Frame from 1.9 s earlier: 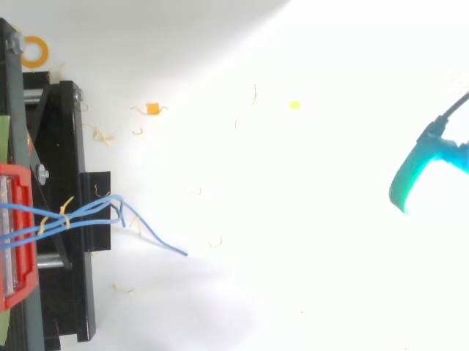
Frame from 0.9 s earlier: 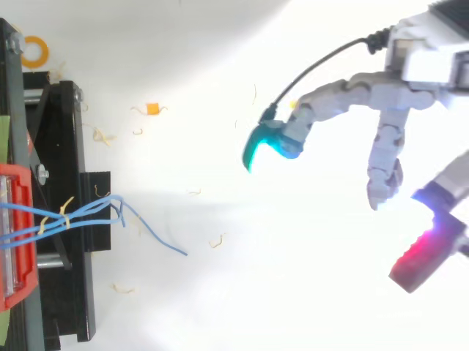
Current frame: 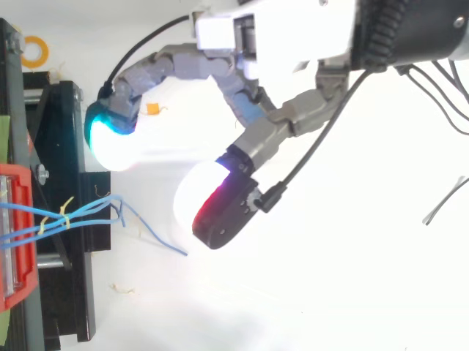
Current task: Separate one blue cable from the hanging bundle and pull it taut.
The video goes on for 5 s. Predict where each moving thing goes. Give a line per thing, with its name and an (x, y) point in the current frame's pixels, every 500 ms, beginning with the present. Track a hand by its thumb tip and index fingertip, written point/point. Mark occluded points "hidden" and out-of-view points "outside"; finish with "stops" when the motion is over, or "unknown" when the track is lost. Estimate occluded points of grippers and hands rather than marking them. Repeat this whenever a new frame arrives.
blue cable bundle: (82, 221) (82, 221) (82, 221) (82, 221) (83, 221) (84, 222) (85, 223) (85, 227) (86, 231) stops
robot hand with glowing fingertips: (191, 228)/(110, 162) (174, 239)/(95, 178) (159, 250)/(81, 193) (152, 261)/(71, 206) (150, 265)/(77, 217) (138, 268)/(78, 225) (122, 272)/(75, 229) (115, 279)/(73, 236) (109, 286)/(79, 244) (99, 280)/(87, 247) (78, 260)/(85, 246)

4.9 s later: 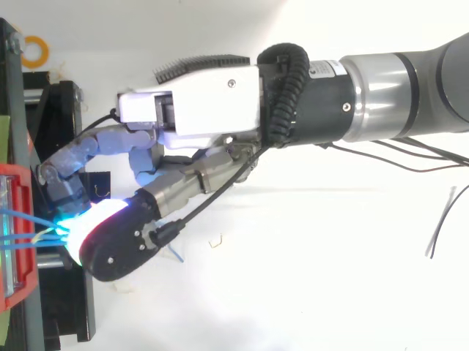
blue cable bundle: (84, 233) (84, 233) (83, 237) (93, 241) (106, 244) (111, 263) (111, 279) stops
robot hand with glowing fingertips: (82, 262)/(86, 247) (88, 272)/(86, 249) (89, 281)/(84, 256) (115, 283)/(111, 257) (149, 284)/(147, 257) (160, 311)/(155, 278) (166, 331)/(158, 296) (169, 332)/(162, 296) (182, 336)/(165, 297) (169, 338)/(166, 300) (164, 333)/(166, 300)

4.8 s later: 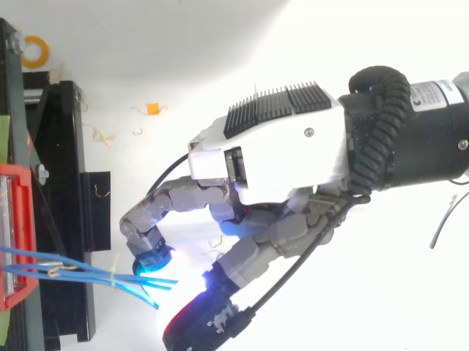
blue cable bundle: (112, 279) (112, 279) (112, 279) (112, 279) (112, 282) (111, 282) (111, 281) (109, 287) (103, 287) (102, 289) (102, 292)
robot hand with glowing fingertips: (165, 335)/(166, 300) (163, 331)/(166, 300) (159, 328)/(166, 300) (155, 325)/(166, 300) (167, 337)/(165, 301) (146, 330)/(163, 301) (154, 329)/(163, 301) (166, 350)/(160, 308) (128, 330)/(143, 297) (125, 331)/(141, 298) (126, 338)/(141, 303)

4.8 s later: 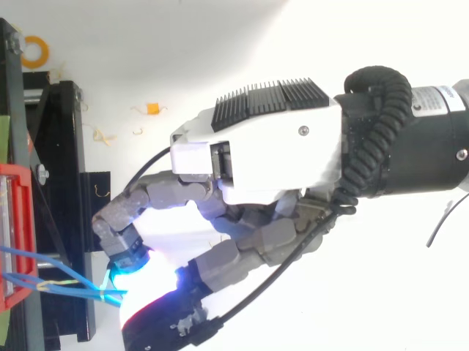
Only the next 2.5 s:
blue cable bundle: (102, 291) (101, 294) (97, 292) (92, 288) (86, 283) (86, 282)
robot hand with glowing fingertips: (126, 336)/(141, 301) (126, 341)/(142, 307) (151, 342)/(164, 312) (175, 345)/(184, 318) (191, 350)/(196, 325) (191, 350)/(196, 325)

